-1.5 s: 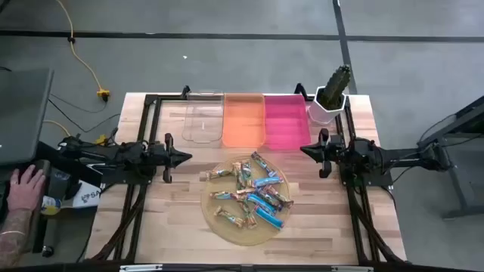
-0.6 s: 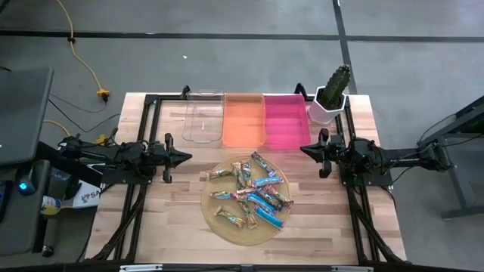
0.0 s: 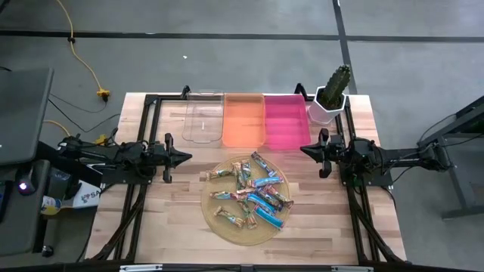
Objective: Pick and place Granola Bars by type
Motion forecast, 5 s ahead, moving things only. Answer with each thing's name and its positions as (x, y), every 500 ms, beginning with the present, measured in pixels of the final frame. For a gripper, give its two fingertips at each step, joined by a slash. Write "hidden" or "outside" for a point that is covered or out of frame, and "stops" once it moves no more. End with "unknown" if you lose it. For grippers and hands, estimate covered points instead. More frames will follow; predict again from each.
robot's right gripper: (299, 149)/(299, 149) (300, 146)/(300, 146) (299, 147)/(299, 147) (303, 138)/(303, 138) (311, 127)/(311, 127) (310, 110)/(310, 110) (291, 94)/(291, 94) (273, 98)/(273, 98) (269, 110)/(269, 110) (266, 132)/(266, 132) (266, 147)/(267, 146)

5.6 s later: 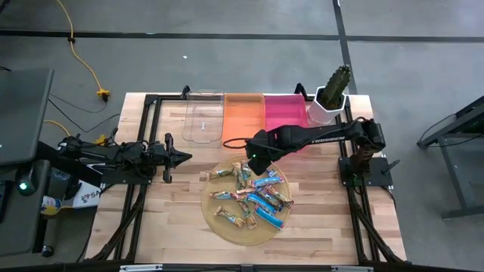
robot's right gripper: (264, 158)/(270, 153) (260, 169)/(267, 163) (264, 166)/(271, 158) (265, 169)/(272, 160) (266, 173)/(273, 166) (263, 169)/(271, 163) (263, 170)/(271, 164) (265, 174)/(273, 168) (264, 175)/(272, 170) (266, 176)/(271, 172) (266, 176)/(269, 174)

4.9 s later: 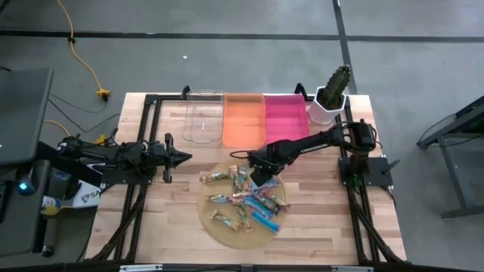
dark blue granola bar: hidden hidden (242, 145) (257, 117) (279, 107) hidden hidden (282, 133) stops
robot's right gripper: (266, 176)/(270, 174) (257, 173)/(259, 170) (236, 158)/(239, 156) (254, 118)/(258, 118) (286, 123)/(290, 123) (289, 130)/(293, 129) (285, 132)/(291, 131) (275, 131)/(283, 128) (258, 154)/(264, 149) (260, 184)/(265, 177) (260, 193)/(265, 184)

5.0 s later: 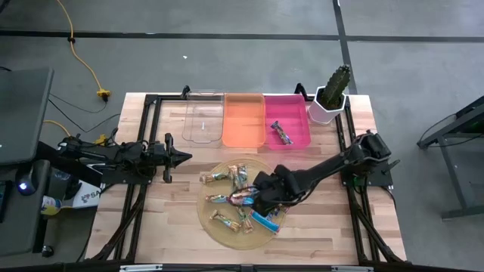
robot's right gripper: (260, 193)/(265, 184) (258, 198)/(265, 189) (257, 204)/(264, 196) (257, 205)/(264, 197) (255, 209)/(263, 201) (255, 206)/(261, 199) (254, 209)/(261, 202) (253, 202)/(259, 195) (250, 199)/(257, 193) stops

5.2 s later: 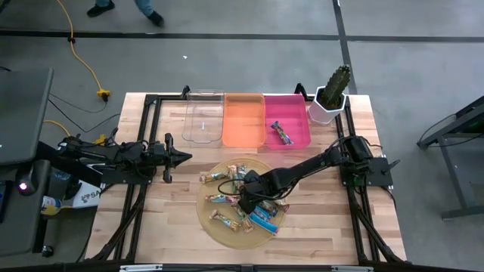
dark blue granola bar: (265, 205) (265, 205) (265, 206) (264, 207) (263, 208) (261, 208) (251, 200) (249, 178) (276, 139) (287, 123) (285, 120)
robot's right gripper: (249, 198)/(256, 191) (249, 198)/(256, 192) (248, 203)/(255, 196) (248, 202)/(255, 196) (251, 203)/(254, 200) (250, 202)/(252, 199) (236, 196)/(238, 193) (232, 171)/(235, 168) (272, 121)/(276, 119) (285, 102)/(289, 101) (279, 109)/(282, 108)

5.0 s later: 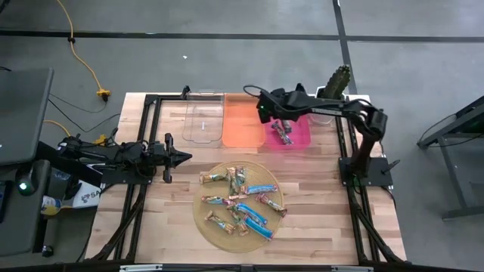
robot's right gripper: (279, 109)/(282, 108) (277, 116)/(281, 114) (273, 116)/(281, 113) (264, 150)/(267, 143) (273, 167)/(274, 158) (272, 181)/(273, 170) (270, 191)/(272, 180) (268, 193)/(269, 182) stops

